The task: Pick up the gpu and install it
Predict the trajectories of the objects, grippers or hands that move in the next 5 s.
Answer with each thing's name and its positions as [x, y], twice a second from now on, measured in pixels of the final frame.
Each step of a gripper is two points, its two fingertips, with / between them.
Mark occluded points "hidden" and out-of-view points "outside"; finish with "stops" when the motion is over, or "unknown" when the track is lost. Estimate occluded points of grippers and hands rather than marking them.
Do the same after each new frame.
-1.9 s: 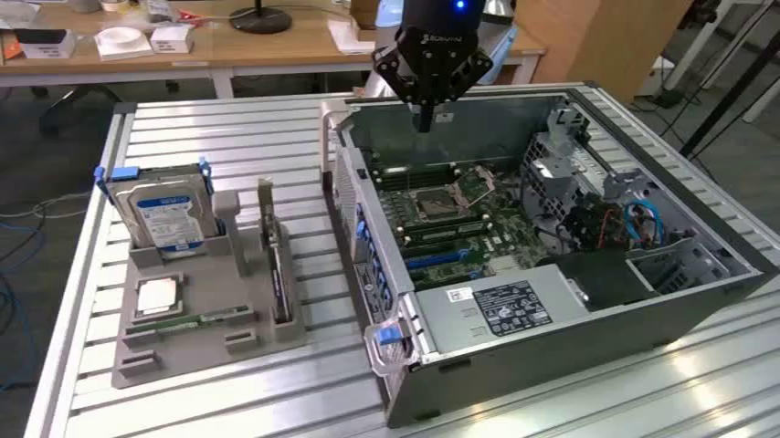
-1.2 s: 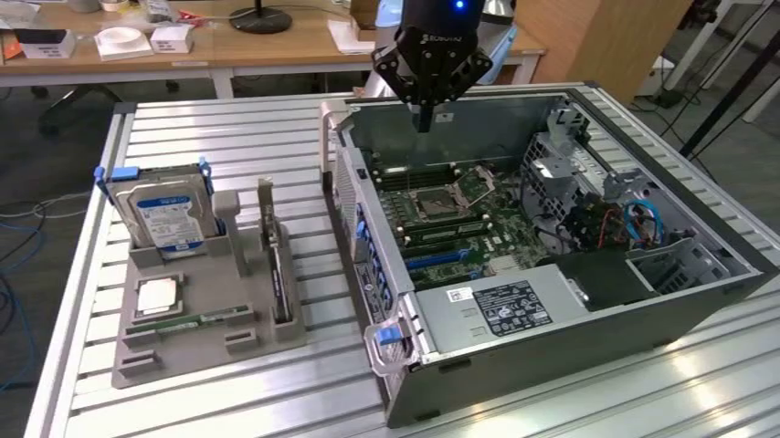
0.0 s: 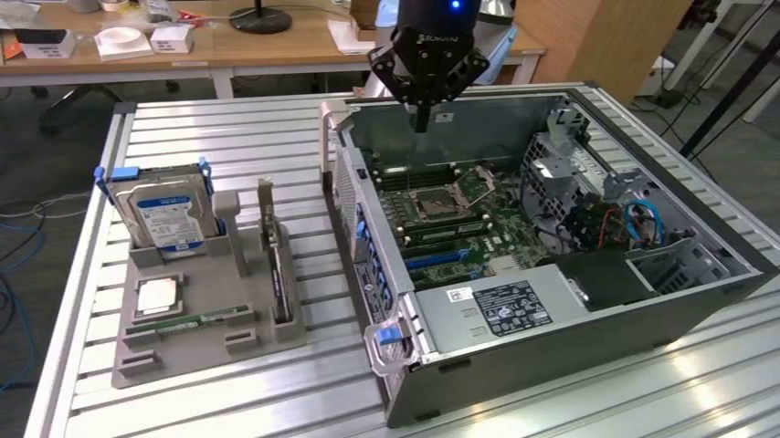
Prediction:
black two-finger gripper: [418, 130]/[423, 130] [416, 130]/[421, 130] [415, 130]/[420, 130] [413, 130]/[418, 130] [411, 131]/[416, 131] [409, 131]/[414, 131] [407, 131]/[412, 131] [404, 131]/[410, 131] [402, 131]/[407, 131] stops

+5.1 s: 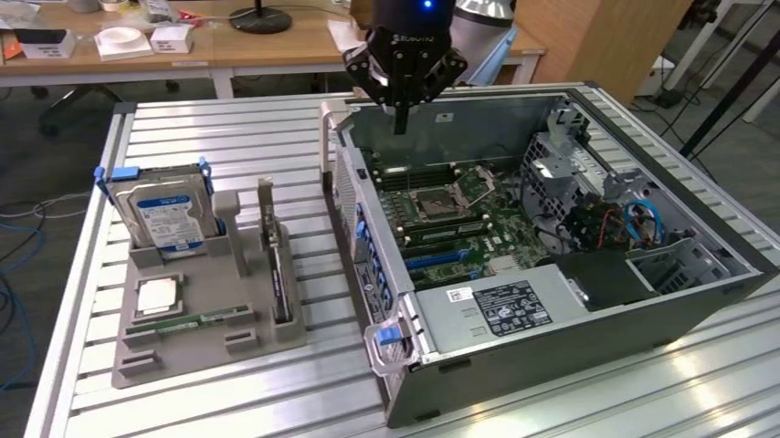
black two-finger gripper: [397, 133]/[402, 133] [395, 133]/[400, 133] [392, 133]/[398, 133] [390, 133]/[395, 133] [388, 133]/[393, 133] [385, 133]/[391, 133] [383, 134]/[388, 134] [380, 134]/[386, 134] stops

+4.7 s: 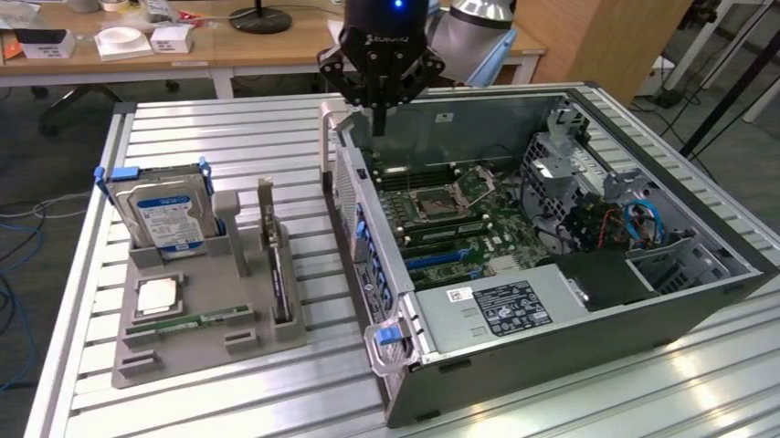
black two-finger gripper: [375, 134]/[381, 134] [373, 134]/[379, 134] [371, 134]/[377, 134] [368, 134]/[375, 134] [366, 135]/[372, 135] [364, 135]/[370, 135] [362, 135]/[368, 135] [359, 135]/[365, 135] [357, 135]/[363, 135] stops

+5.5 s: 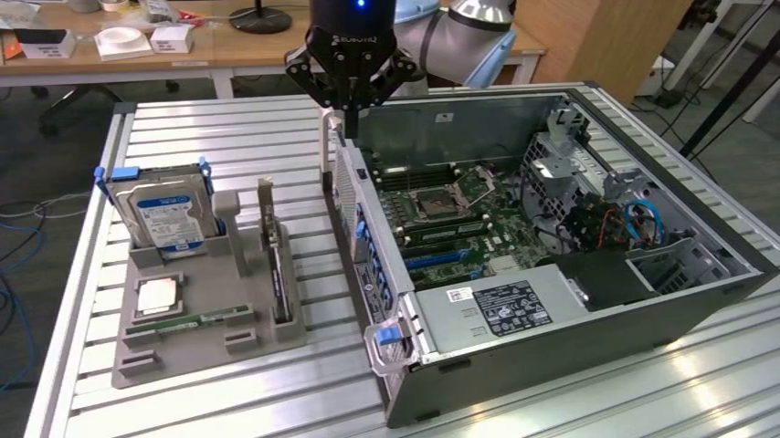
black two-finger gripper: [349, 136]/[355, 136] [346, 136]/[352, 136] [342, 136]/[349, 136] [338, 137]/[344, 137] [335, 137]/[341, 137] [331, 137]/[338, 137] [330, 137]/[336, 137] [327, 138]/[333, 138] [324, 139]/[330, 139] stops

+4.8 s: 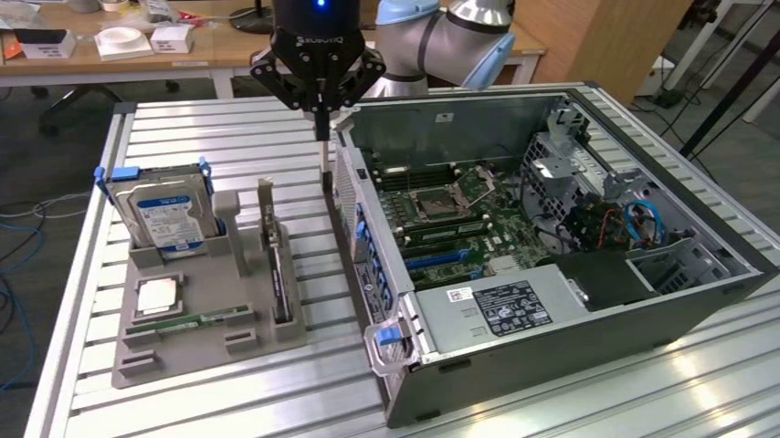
black two-finger gripper: [319, 139]/[325, 139] [316, 139]/[323, 139] [313, 139]/[320, 139] [309, 139]/[317, 139] [306, 139]/[313, 139] [302, 140]/[310, 140] [300, 140]/[307, 140] [297, 140]/[304, 140] [295, 140]/[301, 140] stops

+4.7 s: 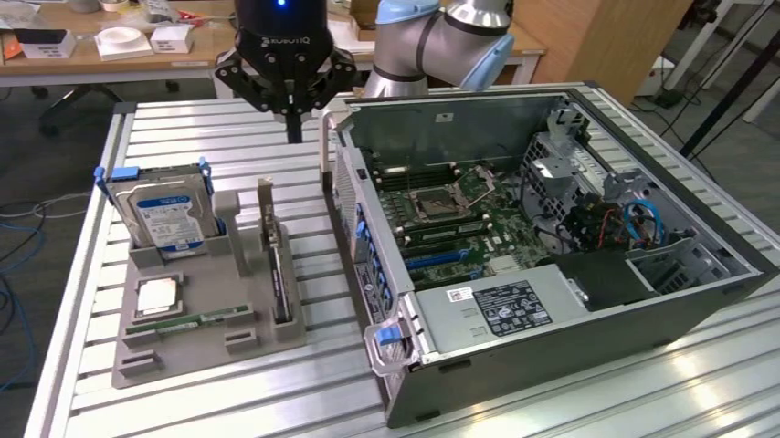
black two-finger gripper: [291, 141]/[299, 141] [289, 141]/[296, 141] [287, 141]/[293, 141] [282, 141]/[289, 141] [278, 142]/[285, 142] [274, 143]/[282, 143] [271, 144]/[278, 144] stops

